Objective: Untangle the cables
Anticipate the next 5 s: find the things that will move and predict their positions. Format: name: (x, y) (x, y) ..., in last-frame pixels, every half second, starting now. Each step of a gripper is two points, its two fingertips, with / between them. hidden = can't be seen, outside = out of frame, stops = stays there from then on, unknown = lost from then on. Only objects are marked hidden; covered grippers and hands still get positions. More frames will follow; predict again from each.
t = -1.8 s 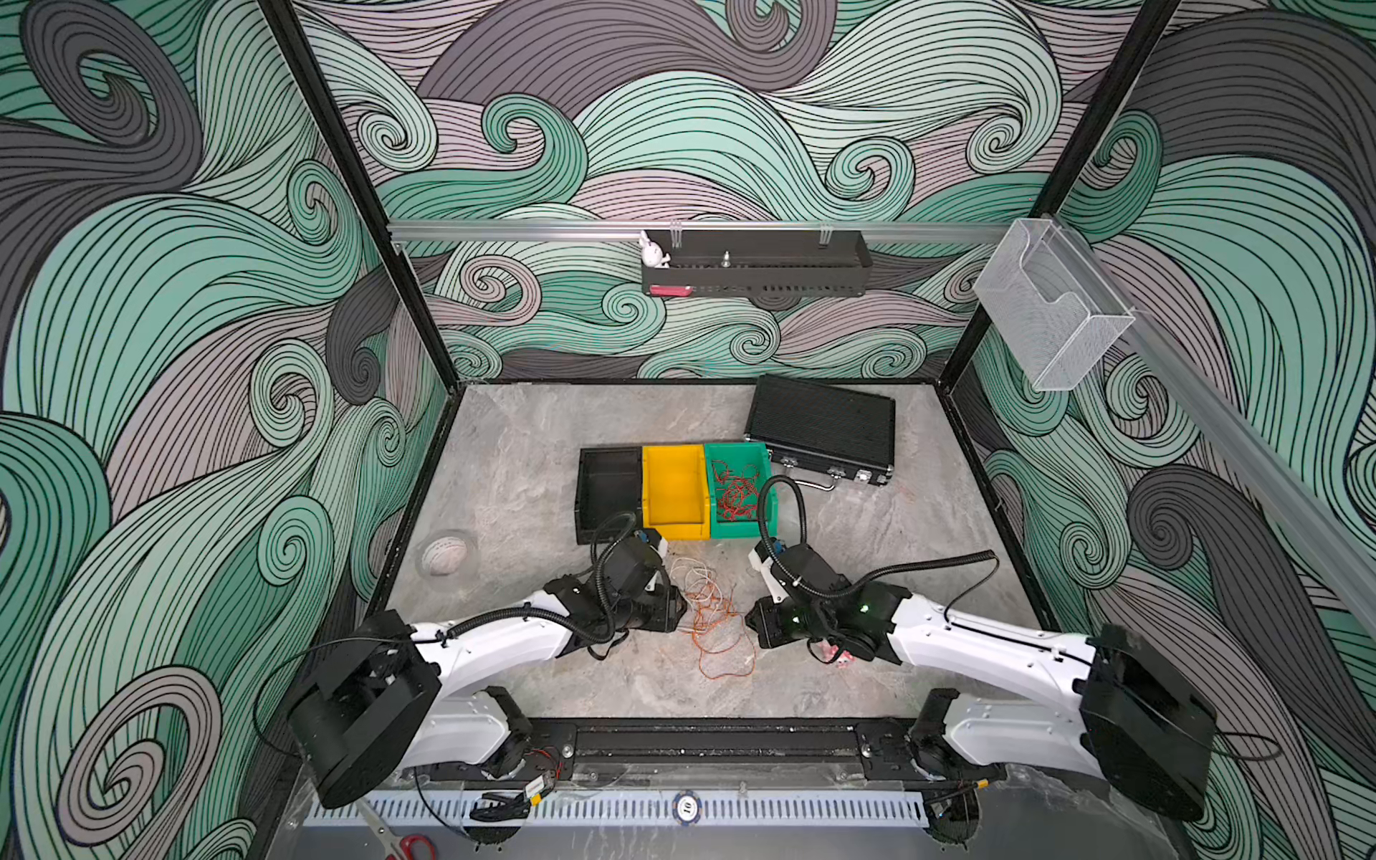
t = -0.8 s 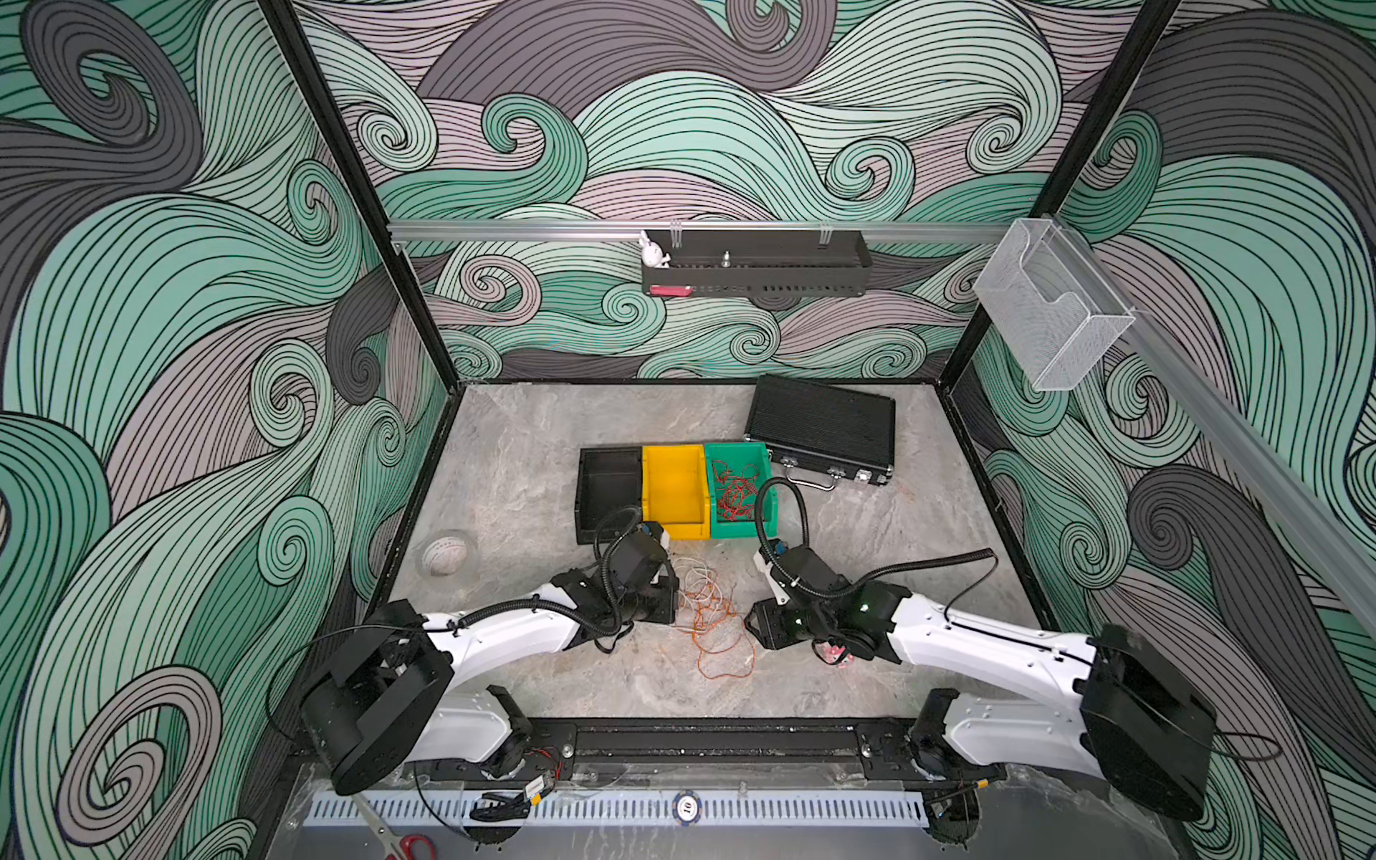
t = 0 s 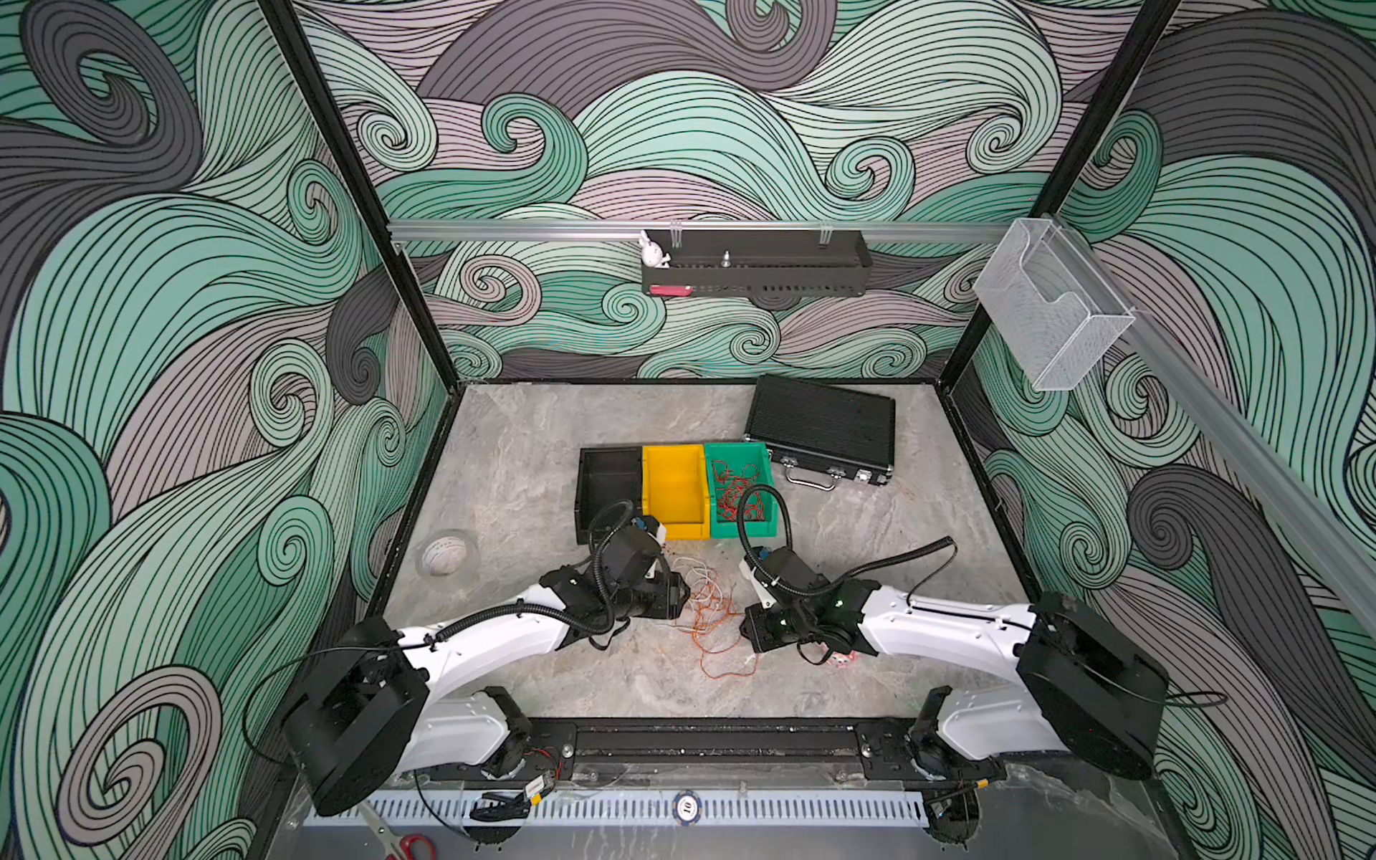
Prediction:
orange cable: (709, 613) (710, 612) (723, 606) (736, 601) (752, 591) (741, 591) (712, 606) (695, 607) (708, 615) (753, 622) (819, 595)
orange cable: (714, 630) (711, 627) (702, 622) (693, 616) stops
white cable: (699, 591) (700, 595) (694, 591) (687, 587) (681, 582) stops
robot's left gripper: (661, 591)/(689, 593) (679, 592)/(692, 593) (678, 591)/(679, 591) (665, 589)/(666, 589) (658, 588)/(659, 588) stops
robot's right gripper: (741, 632)/(746, 630) (742, 626)/(743, 625) (766, 599)/(767, 599) (826, 559)/(827, 558) (875, 540)/(877, 540) (847, 533)/(848, 533) (761, 571)/(763, 570) (715, 595)/(728, 593) (714, 603)/(719, 602) (758, 570)/(759, 570) (831, 545)/(833, 545)

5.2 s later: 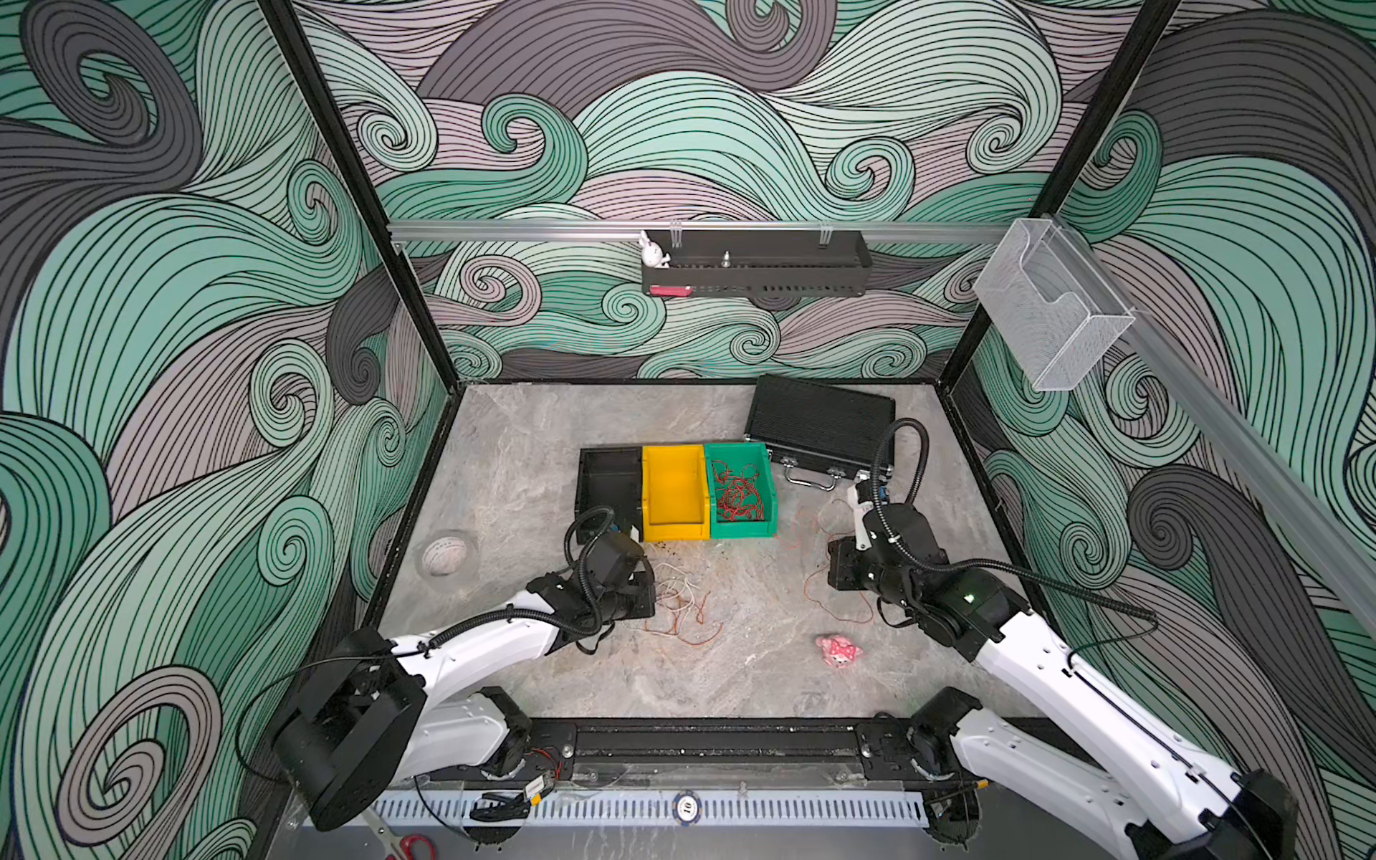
orange cable: (828, 596) (806, 596) (753, 559) (729, 563) (697, 580) (679, 577) (663, 574) (654, 574) stops
robot's left gripper: (649, 592)/(650, 592) (638, 597)/(665, 594) (623, 591)/(653, 587) (613, 557)/(644, 553) (646, 540)/(675, 538) (668, 534)/(676, 533) (666, 507)/(667, 507) (671, 483)/(672, 483) stops
robot's right gripper: (830, 547)/(831, 547) (796, 552)/(797, 552) (743, 521)/(744, 521) (720, 511)/(721, 511) (713, 538)/(714, 538) (706, 545)/(707, 545) (695, 538)/(701, 535) (713, 541)/(724, 538) (725, 569)/(745, 567) (719, 572)/(732, 573) (725, 568)/(726, 568)

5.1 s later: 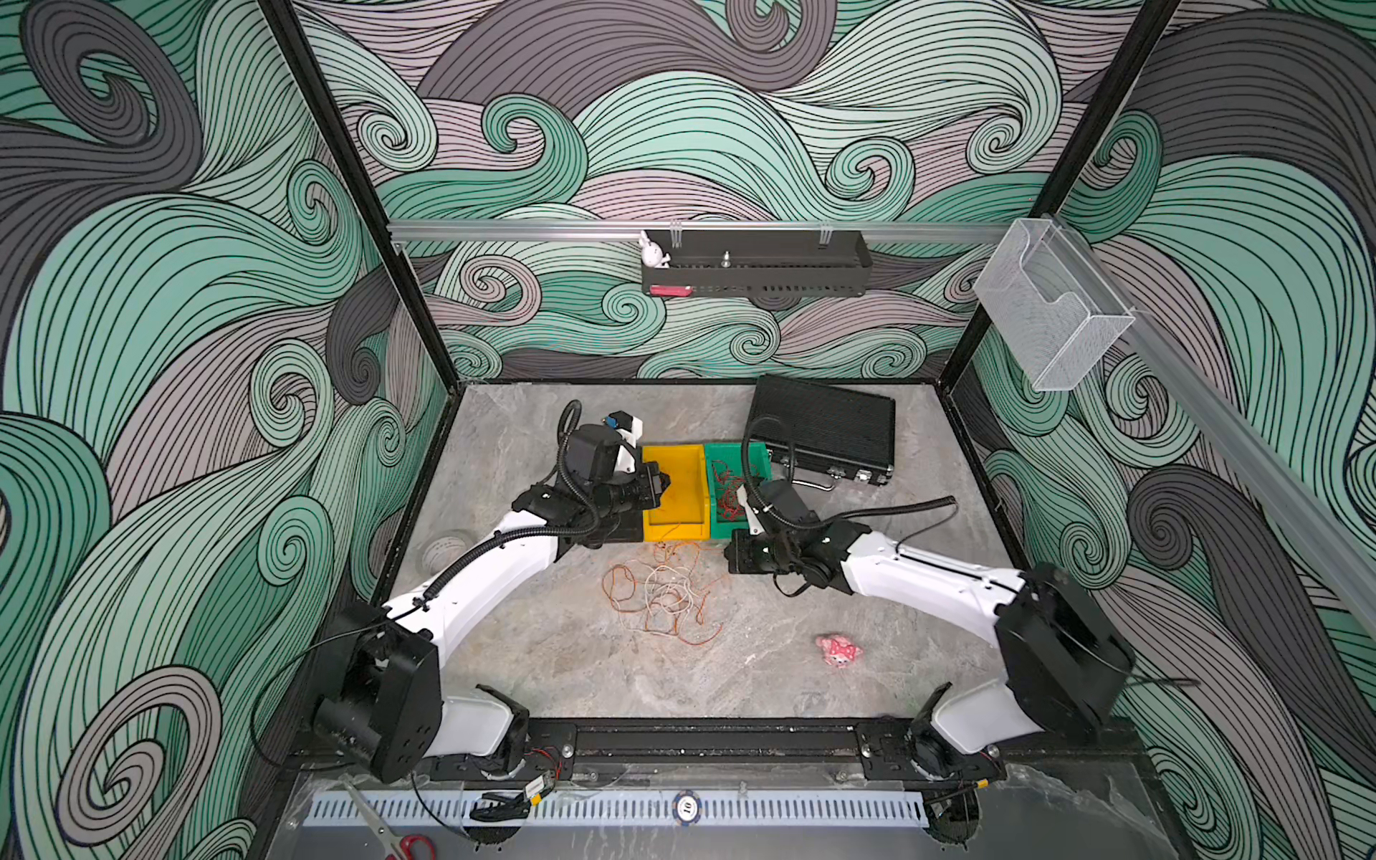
robot's left gripper: (666, 480)/(667, 480) (676, 470)/(677, 469) (679, 455)/(679, 455) (663, 442)/(663, 442) (669, 442)/(669, 442) (672, 464)/(682, 460) (660, 461)/(680, 453) (657, 520)/(679, 512) (678, 540)/(700, 531) (682, 540)/(693, 535) (678, 527)/(679, 526)
robot's right gripper: (727, 553)/(728, 553) (735, 498)/(736, 498) (724, 443)/(726, 443) (743, 401)/(744, 401) (736, 435)/(737, 435) (735, 436)/(737, 436) (730, 444)/(732, 444) (725, 446)/(726, 446) (723, 445)/(724, 445) (727, 443)/(728, 443) (735, 452)/(736, 452)

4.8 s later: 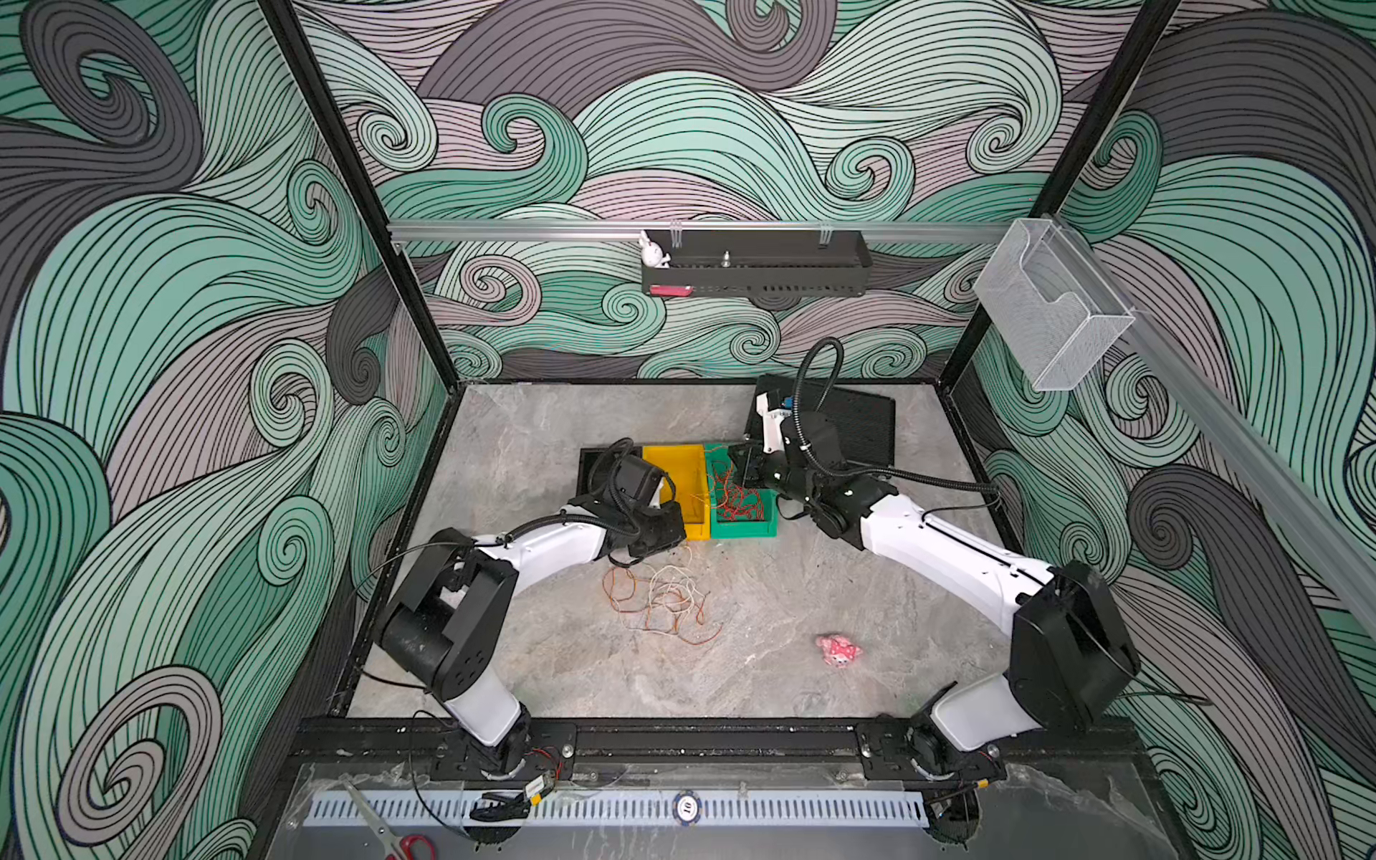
orange cable: (641, 572) (641, 572) (641, 572) (641, 572) (641, 572) (641, 572) (641, 572) (641, 572) (661, 536) (686, 490) (680, 513)
robot's left gripper: (684, 536)/(685, 536) (664, 512)/(665, 512) (665, 515)/(667, 515) (656, 554)/(657, 554) (646, 580)/(647, 580) (629, 547)/(631, 547) (617, 576)/(618, 577) (621, 600)/(622, 601) (632, 547)/(633, 547) (683, 459)/(684, 459) (657, 513)/(658, 514)
robot's right gripper: (729, 450)/(730, 450) (744, 454)/(745, 454) (737, 459)/(738, 459) (703, 484)/(704, 484) (692, 506)/(694, 506) (692, 503)/(693, 503) (691, 499)/(692, 499) (691, 499)/(692, 499) (699, 486)/(701, 485) (729, 440)/(730, 440) (738, 454)/(739, 454)

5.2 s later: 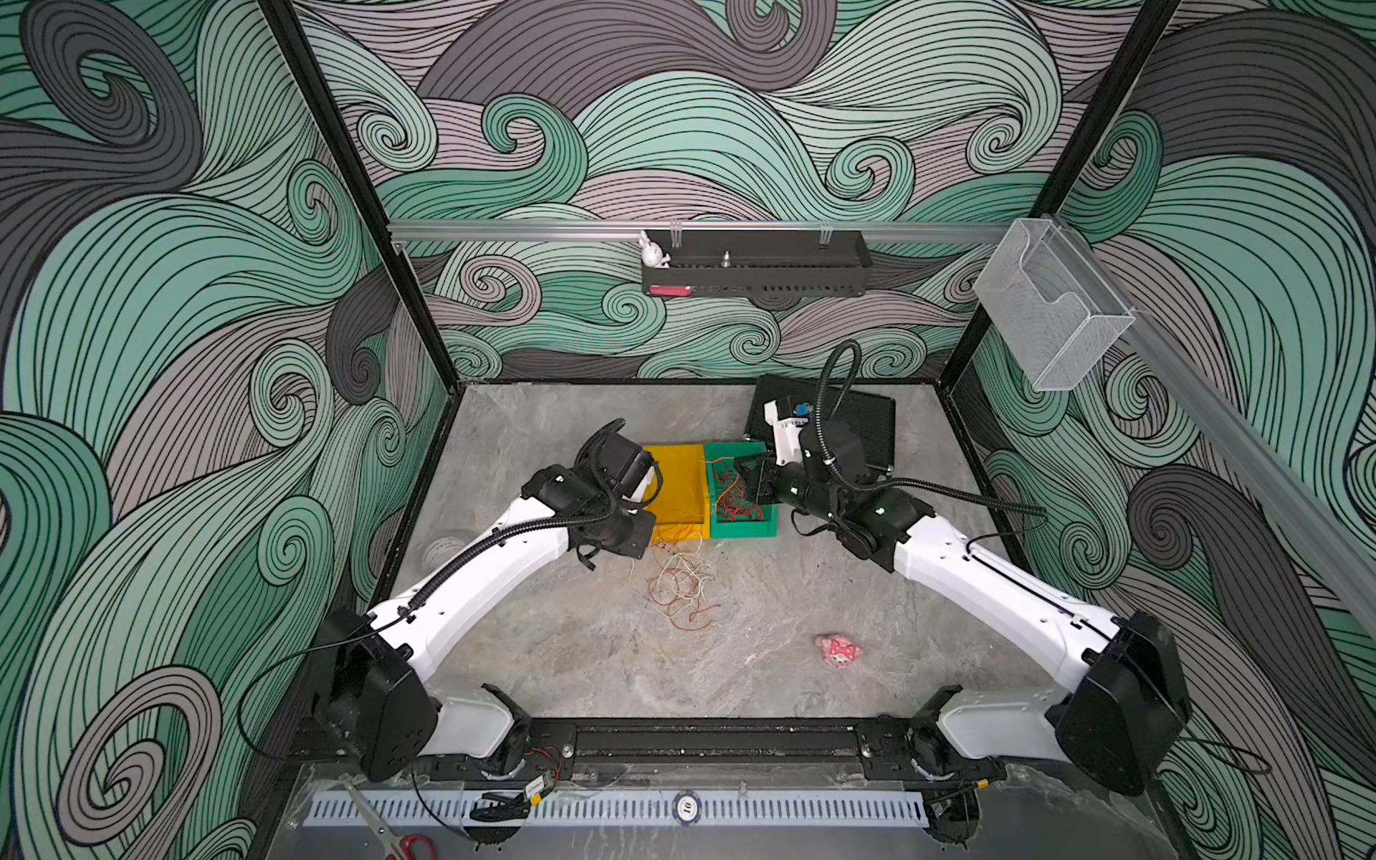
orange cable: (677, 522) (661, 518) (652, 508) (674, 480) (692, 461) (684, 478) (678, 490) stops
robot's left gripper: (633, 537)/(634, 537) (611, 549)/(612, 550) (613, 519)/(614, 519) (648, 482)/(649, 482) (672, 449)/(673, 449) (678, 459)/(678, 459) (666, 466)/(667, 466) (669, 487)/(672, 486) (675, 503)/(677, 502) (664, 499)/(681, 494) (650, 475)/(673, 471)
robot's right gripper: (734, 462)/(735, 462) (717, 504)/(719, 504) (699, 514)/(700, 513) (707, 476)/(709, 476) (735, 436)/(736, 436) (723, 431)/(724, 431) (700, 436)/(701, 436) (700, 446)/(701, 446) (717, 456)/(718, 455) (700, 461)/(701, 461) (692, 456)/(693, 456)

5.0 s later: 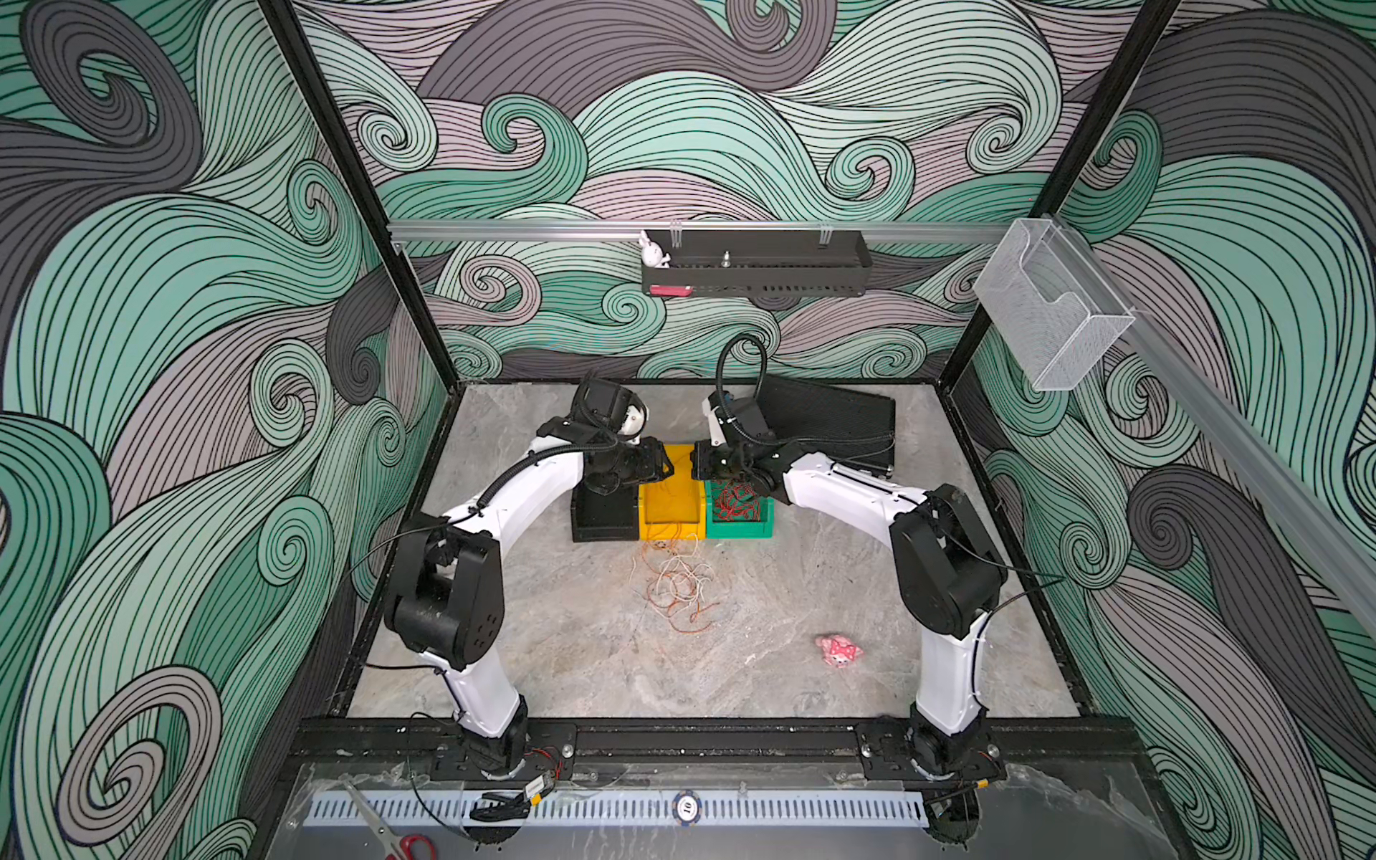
orange cable: (682, 596) (682, 596) (682, 596) (682, 596) (682, 596) (682, 596) (682, 596) (682, 596) (682, 596) (682, 579) (682, 553)
white cable: (677, 580) (677, 580) (677, 580) (677, 580) (677, 580) (677, 580) (677, 580) (677, 580) (677, 580) (678, 570) (679, 553)
robot's left gripper: (651, 475)/(673, 471) (641, 472)/(664, 468) (635, 469)/(656, 464) (633, 467)/(653, 462) (635, 469)/(654, 463) (629, 477)/(649, 471) (625, 544)/(647, 538) (626, 561)/(648, 555) (629, 573)/(651, 567) (633, 574)/(656, 567) (644, 569)/(665, 563)
robot's right gripper: (692, 456)/(693, 456) (702, 457)/(703, 457) (729, 448)/(730, 448) (685, 473)/(686, 473) (677, 480)/(695, 476) (692, 452)/(714, 448) (676, 536)/(699, 530) (664, 556)/(683, 553) (657, 536)/(666, 534) (666, 520)/(667, 520) (684, 491)/(685, 491)

